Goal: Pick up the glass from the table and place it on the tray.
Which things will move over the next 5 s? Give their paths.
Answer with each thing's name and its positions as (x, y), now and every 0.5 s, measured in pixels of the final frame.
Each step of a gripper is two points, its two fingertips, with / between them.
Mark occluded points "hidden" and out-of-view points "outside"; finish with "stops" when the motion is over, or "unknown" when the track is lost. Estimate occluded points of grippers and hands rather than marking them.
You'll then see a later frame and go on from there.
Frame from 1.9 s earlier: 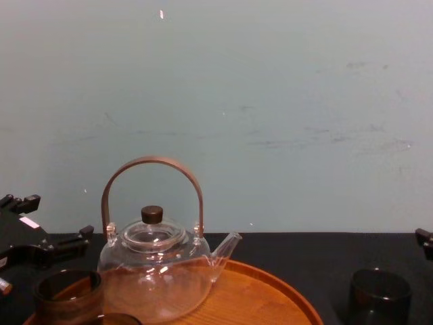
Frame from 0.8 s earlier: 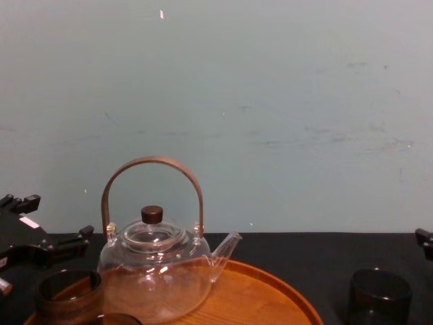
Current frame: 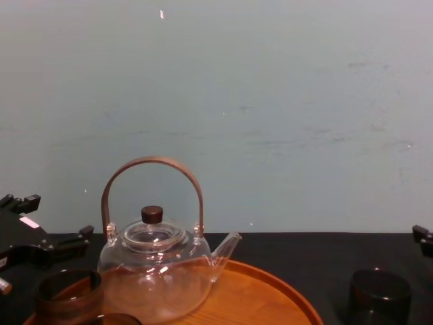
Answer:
right gripper: (415, 232)/(432, 210) (418, 229)/(432, 207) (426, 249)/(432, 225) outside outside outside outside outside outside outside outside

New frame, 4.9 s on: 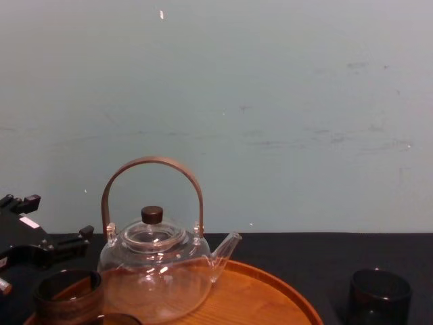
smoky glass cup: hidden hidden hidden (391, 324) (361, 312) (295, 312) (235, 324) stops
right gripper: outside outside outside (376, 324)/(401, 313) (344, 319)/(370, 287) (280, 320)/(304, 283) (223, 324)/(244, 305) (223, 324)/(244, 321) (223, 324)/(243, 324) stops

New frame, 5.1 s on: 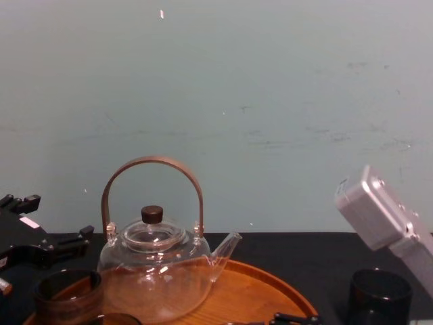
right gripper: (221, 324)/(245, 324) (242, 324)/(270, 319) (290, 324)/(321, 295) (356, 304)/(387, 265) (393, 277)/(422, 242) (403, 285)/(432, 252) (394, 300)/(426, 267) (383, 303)/(414, 272) (371, 306)/(402, 277) (360, 304)/(392, 278) (354, 303)/(392, 279)

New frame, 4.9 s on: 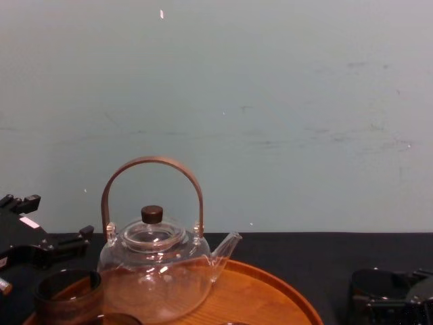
smoky glass cup: (379, 303) (379, 303) (378, 302) (371, 287) (341, 257) (291, 258) (263, 282) (267, 299) (267, 305) stops
right gripper: (354, 303)/(392, 279) (354, 303)/(391, 280) (354, 301)/(391, 279) (348, 286)/(384, 263) (320, 256)/(353, 231) (271, 258)/(303, 230) (245, 284)/(275, 253) (247, 304)/(277, 270) (247, 311)/(277, 278) (248, 313)/(279, 279) (248, 316)/(281, 279)

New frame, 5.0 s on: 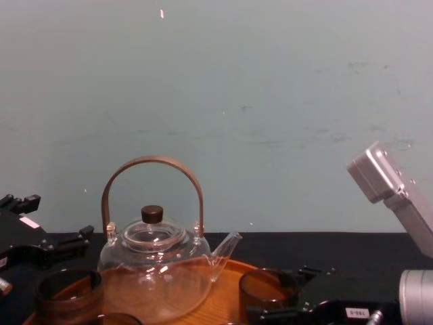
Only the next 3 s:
right gripper: (248, 316)/(281, 279) (260, 310)/(291, 272) (306, 294)/(336, 257) (354, 254)/(390, 222) (392, 223)/(432, 197) (394, 233)/(432, 208) (396, 243)/(432, 218)

